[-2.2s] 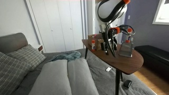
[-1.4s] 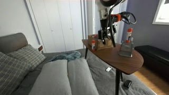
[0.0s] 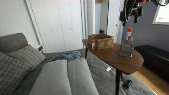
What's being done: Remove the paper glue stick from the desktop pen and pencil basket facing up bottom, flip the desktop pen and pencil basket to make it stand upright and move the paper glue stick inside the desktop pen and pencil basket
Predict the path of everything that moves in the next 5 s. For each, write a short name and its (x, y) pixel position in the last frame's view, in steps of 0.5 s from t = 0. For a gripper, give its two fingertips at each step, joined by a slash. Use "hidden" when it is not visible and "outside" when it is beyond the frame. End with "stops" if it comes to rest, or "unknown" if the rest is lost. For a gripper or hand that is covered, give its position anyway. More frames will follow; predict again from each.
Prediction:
orange and white glue stick: (129, 35) (129, 35) (129, 35) (128, 35) (120, 37) (112, 40) (107, 46) (105, 49) stops
gripper: (135, 23)/(124, 26) (133, 29)/(123, 30) (132, 32)/(124, 34) (130, 34)/(127, 34) (124, 34)/(121, 35) (114, 38)/(111, 39) (108, 44)/(106, 45) (107, 47)/(104, 48) (110, 39)/(104, 41) (132, 26)/(121, 28) (142, 29)/(130, 31)

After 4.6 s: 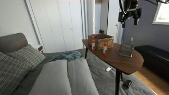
grey mesh pen basket: (126, 49) (126, 49) (126, 49) (126, 49) (126, 49) (126, 48) (127, 43) (127, 42) (126, 44) (129, 47) (130, 51)
gripper: (136, 25)/(125, 28) (141, 31)/(129, 33) (135, 37)/(124, 37) (132, 41)/(121, 41) (132, 44)/(121, 43) (131, 45)/(122, 44) (135, 37)/(125, 37) (132, 37)/(122, 38) (131, 40)/(122, 41) (134, 39)/(122, 41) (137, 38)/(125, 39)

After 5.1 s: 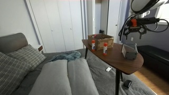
grey mesh pen basket: (130, 51) (130, 51) (130, 51) (131, 53) (132, 53) (133, 54) (134, 54) (135, 54) (140, 55) (141, 55) (140, 53)
gripper: (139, 39)/(127, 39) (142, 43)/(129, 42) (140, 47)/(129, 46) (137, 47)/(133, 47) (133, 43)/(133, 43) (133, 37)/(132, 37) (139, 41)/(130, 41) (143, 42)/(128, 45) (143, 45)/(134, 48) (141, 47)/(135, 49) (140, 45)/(139, 46)

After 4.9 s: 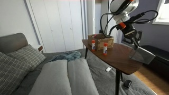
grey mesh pen basket: (142, 55) (135, 48) (128, 41) (124, 45) (126, 47) stops
gripper: (139, 47)/(138, 47) (141, 38)/(140, 38) (132, 35)/(131, 35) (129, 41)/(128, 41) (132, 40)/(125, 39) (127, 34)/(116, 33) (117, 40)/(106, 40) (110, 44)/(102, 45) (107, 45)/(104, 45) (107, 44)/(105, 44) (110, 43)/(104, 44)

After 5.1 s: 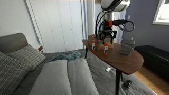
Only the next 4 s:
orange and white glue stick: (106, 49) (106, 49) (106, 48) (113, 33) (122, 31) (127, 33) (127, 48) (129, 48) (129, 48)
gripper: (111, 43)/(104, 44) (111, 44)/(104, 45) (109, 45)/(106, 45) (115, 30)/(112, 30) (130, 21)/(126, 21) (131, 29)/(127, 29) (133, 33)/(126, 33) (135, 30)/(123, 30) (135, 26)/(122, 26)

